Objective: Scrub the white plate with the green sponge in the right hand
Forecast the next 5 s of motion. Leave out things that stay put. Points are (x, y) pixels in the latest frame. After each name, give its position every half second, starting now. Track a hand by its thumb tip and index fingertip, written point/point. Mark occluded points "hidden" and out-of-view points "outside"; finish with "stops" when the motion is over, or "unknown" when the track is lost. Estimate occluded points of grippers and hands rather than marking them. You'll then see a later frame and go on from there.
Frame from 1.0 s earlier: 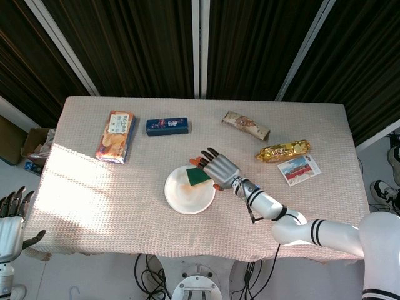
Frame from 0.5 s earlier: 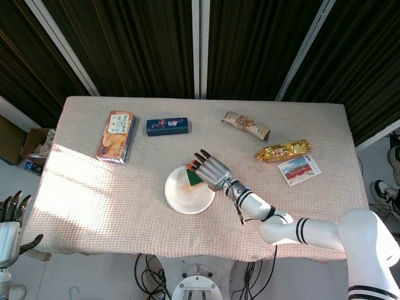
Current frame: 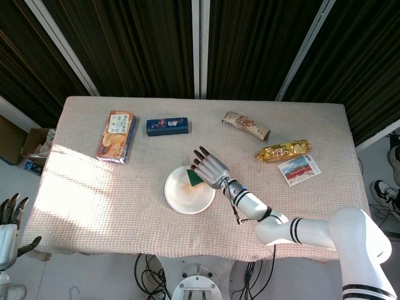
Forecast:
green and yellow sponge: (199, 175) (198, 174) (193, 175) (193, 175) (196, 172) (192, 175) (193, 173) (197, 172) (192, 176) (197, 171) (221, 165)
left robot hand: (41, 237)/(28, 197) (41, 237)/(28, 197) (39, 239)/(26, 199) (39, 240)/(25, 201) (39, 240)/(25, 202) (38, 241)/(24, 202) (37, 242)/(23, 203) (36, 242)/(21, 204) (36, 242)/(21, 203) (36, 242)/(21, 204) (37, 240)/(24, 201)
right robot hand: (208, 182)/(191, 167) (204, 179)/(187, 167) (197, 179)/(177, 177) (196, 180)/(177, 180) (199, 177)/(181, 176) (196, 180)/(177, 180) (197, 178)/(178, 178) (201, 176)/(182, 176) (195, 181)/(176, 182) (200, 177)/(181, 176) (224, 170)/(208, 165)

